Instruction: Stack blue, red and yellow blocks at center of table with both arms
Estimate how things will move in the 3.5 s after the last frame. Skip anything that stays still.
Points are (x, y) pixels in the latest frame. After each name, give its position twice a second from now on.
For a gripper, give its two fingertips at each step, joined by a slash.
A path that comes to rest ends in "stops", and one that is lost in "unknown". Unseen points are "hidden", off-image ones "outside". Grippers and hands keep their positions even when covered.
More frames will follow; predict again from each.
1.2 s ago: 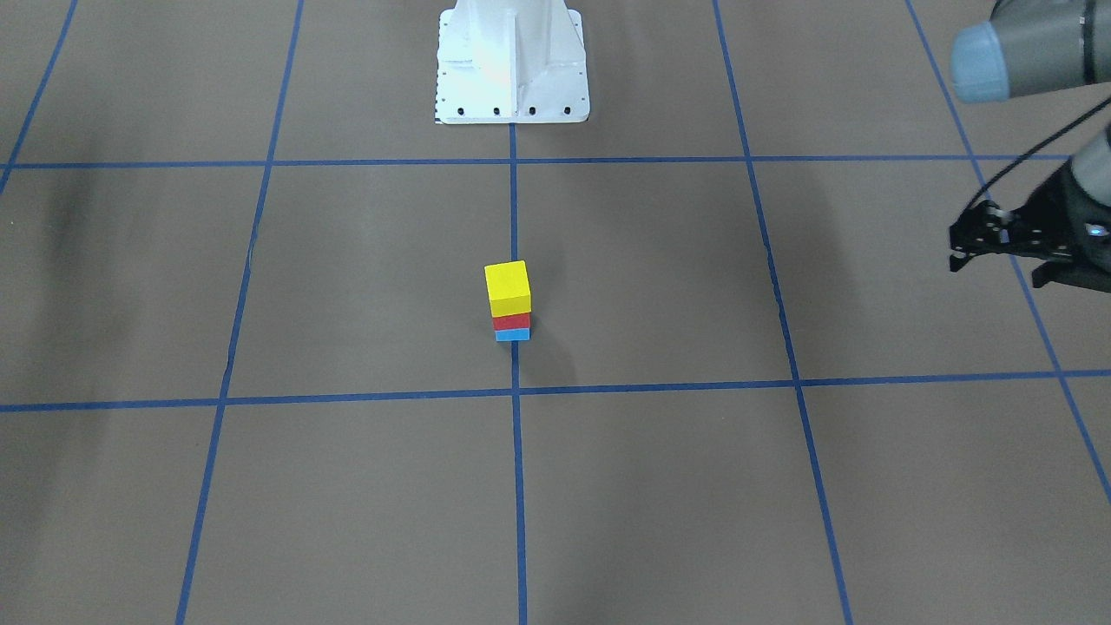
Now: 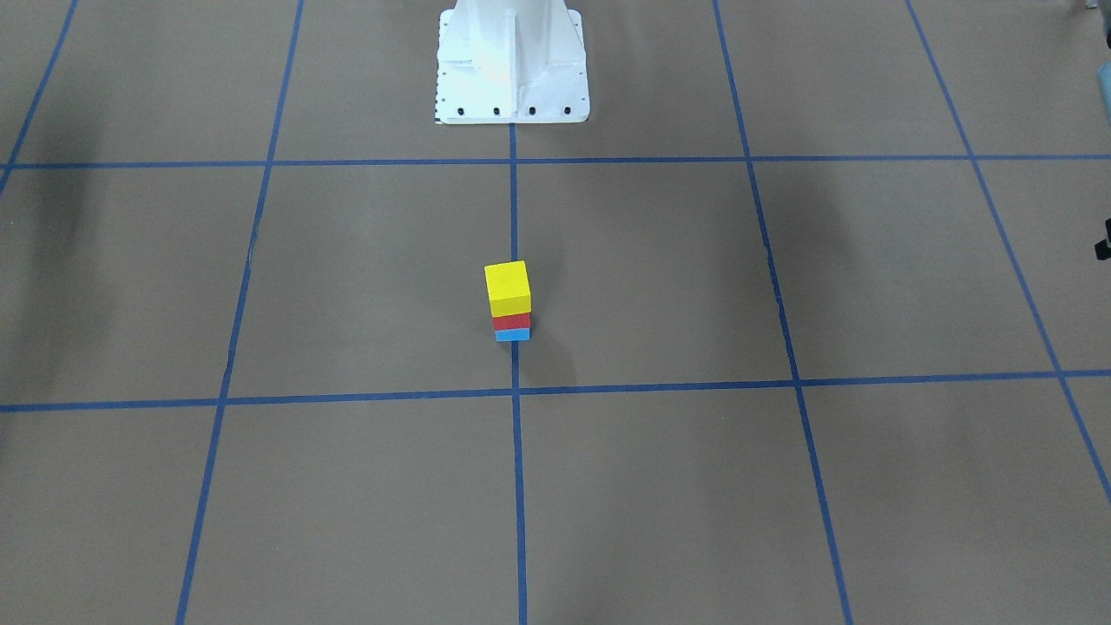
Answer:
robot's left gripper: outside/(1101, 253) outside outside/(1109, 198) outside outside/(1109, 174) stops

